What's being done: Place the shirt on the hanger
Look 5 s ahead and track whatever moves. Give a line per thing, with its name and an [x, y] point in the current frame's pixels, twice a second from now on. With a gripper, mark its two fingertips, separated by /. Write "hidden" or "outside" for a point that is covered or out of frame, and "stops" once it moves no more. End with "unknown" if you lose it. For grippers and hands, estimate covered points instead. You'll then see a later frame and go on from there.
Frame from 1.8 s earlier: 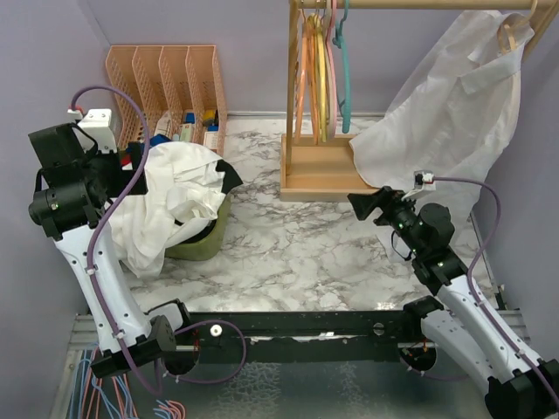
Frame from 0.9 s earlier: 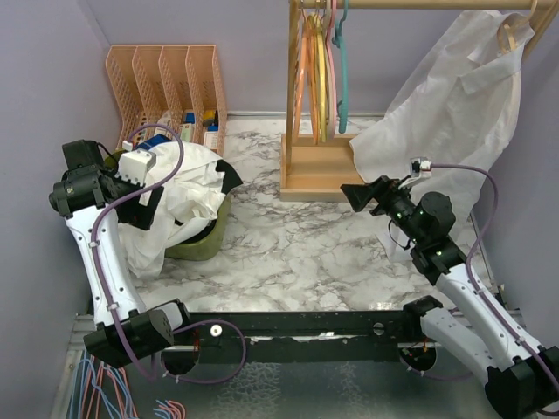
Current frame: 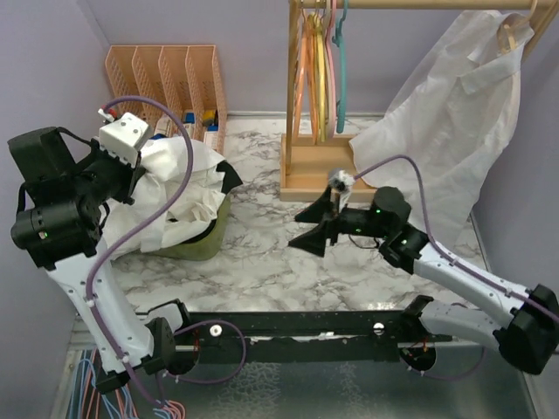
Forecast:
white shirt: [168, 194] [176, 194] [179, 194] [189, 178] [202, 179] [233, 191] [236, 195] [232, 195] [232, 196] [235, 197] [217, 200]
robot's left gripper: [144, 166]/[145, 167] [168, 159]/[169, 160] [170, 164]/[171, 165] [161, 146]/[162, 146] [194, 116]/[195, 117] [257, 149]/[257, 150] [267, 155]/[268, 156] [264, 160]/[265, 160] [264, 159]/[264, 160] [263, 161]/[263, 161] [251, 155]/[264, 174]
robot's right gripper: [290, 240]/[295, 217] [232, 205]/[251, 171] [198, 175]/[212, 152] [249, 138]/[250, 136] [275, 144]/[276, 142] [332, 183]/[335, 180] [293, 215]/[320, 183] [246, 227]/[251, 196] [240, 232]/[237, 203] [240, 227]/[230, 206] [233, 196]/[233, 195]

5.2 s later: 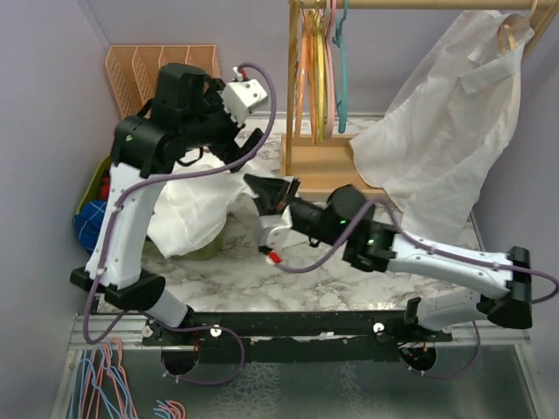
white shirt: [207, 201] [248, 216] [257, 213] [258, 206] [262, 185] [259, 187] [268, 192] [272, 170] [333, 102] [313, 197] [304, 227]
teal hanger: [341, 68] [341, 68] [341, 68] [341, 68] [353, 59] [358, 58] [355, 59] stops
robot's left gripper: [231, 122]/[255, 154] [199, 165]/[221, 209] [223, 187]/[249, 209] [244, 185]/[272, 207] [251, 189]/[275, 215] [260, 201]/[266, 212] [256, 172]/[256, 173] [224, 113]/[225, 113] [247, 32]/[248, 33] [247, 160]/[248, 161] [232, 186]/[232, 186]
robot's right gripper: [241, 181]/[242, 179] [265, 170]/[266, 169] [274, 140]/[276, 139] [272, 131]/[274, 130] [290, 118]/[291, 117] [291, 124]/[293, 124] [297, 136]/[298, 135] [320, 107]/[322, 106] outside [324, 165]/[325, 164] [299, 222]/[299, 222]

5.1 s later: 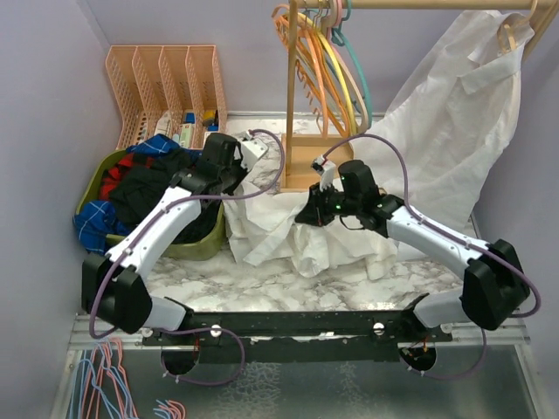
white shirt: [303, 229] [306, 218] [306, 219] [306, 220] [307, 218] [307, 218] [308, 218] [310, 217] [310, 220] [306, 218] [305, 218]
teal hanger: [351, 61] [362, 57] [352, 60] [332, 62] [330, 60] [331, 62] [337, 65] [339, 66] [344, 66] stops
robot's left gripper: [233, 178]/[234, 179] [235, 157]/[236, 157] [217, 154]/[243, 170] [260, 158]/[280, 189] [267, 199]/[285, 227] [276, 197]/[296, 222] [279, 207]/[280, 209] [271, 170]/[271, 170] [261, 161]/[261, 161] [255, 153]/[255, 154] [248, 157]/[248, 157]
robot's right gripper: [297, 219]/[298, 218] [315, 192]/[336, 191] [331, 207]/[355, 205] [333, 208]/[347, 207] [327, 196]/[330, 197] [328, 195]/[328, 195] [327, 194]/[328, 194] [329, 200]/[330, 200] [334, 200]/[335, 200] [332, 186]/[352, 173] [376, 104]/[408, 93]

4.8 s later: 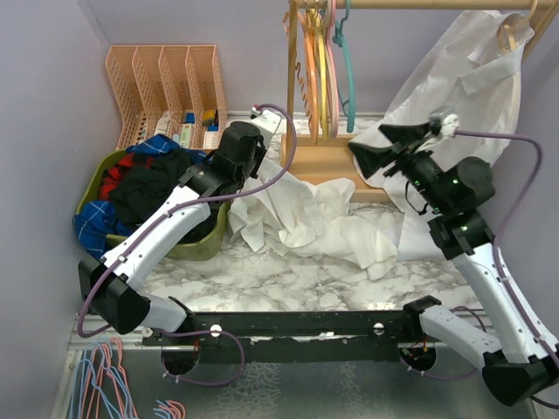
teal hanger: [346, 66] [343, 66] [339, 65] [335, 65] [336, 63] [340, 63] [346, 59] [356, 59] [357, 59] [372, 57] [388, 92]
robot's left gripper: [250, 154]/[251, 154] [246, 157]/[247, 158] [242, 159]/[243, 160] [239, 159]/[239, 159] [238, 158]/[238, 159] [239, 159]/[239, 159] [238, 159]/[239, 159] [239, 158]/[239, 158] [238, 158]/[238, 158] [242, 161]/[242, 161] [251, 166]/[252, 166]
robot's right gripper: [352, 141]/[381, 125] [359, 68]/[384, 65] [347, 69]/[373, 68] [334, 69]/[358, 69] [331, 71]/[345, 72] [337, 74]/[356, 75] [340, 87]/[362, 87] [356, 89]/[370, 88] [359, 87]/[362, 87] [380, 80]/[383, 80] [392, 128]/[396, 128]

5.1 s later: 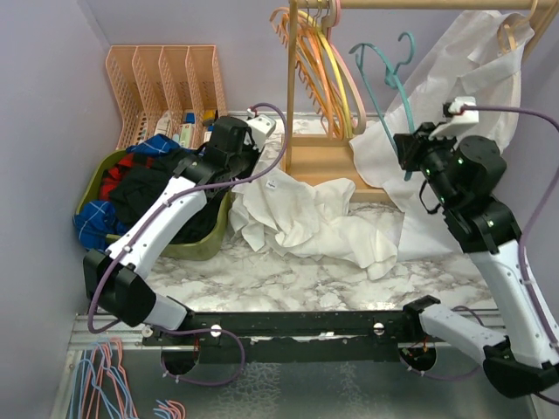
teal hanger: [390, 99] [405, 194] [365, 227] [349, 208] [341, 199] [330, 192] [314, 190] [304, 187] stops
robot's left gripper: [253, 165]/[253, 165] [262, 162]/[263, 163] [277, 173]/[278, 173] [281, 176]/[282, 176] [291, 174]/[292, 175] [299, 176]/[299, 177] [301, 168]/[302, 169] [284, 171]/[285, 171] [285, 168]/[285, 169] [272, 154]/[293, 177] [260, 149]/[270, 179]
robot's right gripper: [397, 134]/[401, 134] [415, 230]/[418, 230] [386, 260]/[387, 260] [368, 240]/[369, 240] [360, 227]/[362, 227] [350, 216]/[351, 216] [327, 216]/[329, 215] [323, 213]/[325, 213] [314, 209]/[316, 208] stops

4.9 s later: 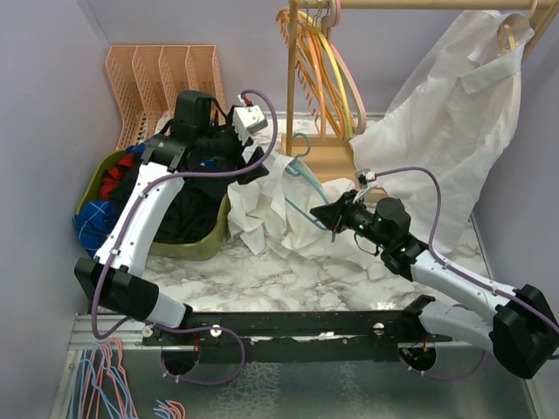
teal hanger: [303, 187] [304, 188] [305, 190] [304, 190] [304, 191] [301, 190] [303, 182] [306, 183] [306, 182] [298, 181] [292, 178]
robot's left gripper: [255, 144]/[269, 172] [273, 158]/[273, 176] [281, 139]/[278, 172] [287, 155]/[282, 182] [283, 175]/[282, 177] [283, 183]/[283, 186] [283, 176]/[283, 179] [280, 178]/[280, 182] [282, 177]/[282, 181] [273, 179]/[273, 183] [263, 172]/[263, 175]
robot's right gripper: [311, 209]/[313, 209] [315, 212]/[316, 212] [314, 214]/[315, 213] [311, 216]/[313, 215] [314, 215]/[315, 214] [314, 212]/[329, 200] [361, 218]/[379, 206] [332, 236]/[349, 231] [325, 230]/[331, 228] [351, 218]/[351, 219] [359, 205]/[360, 205]

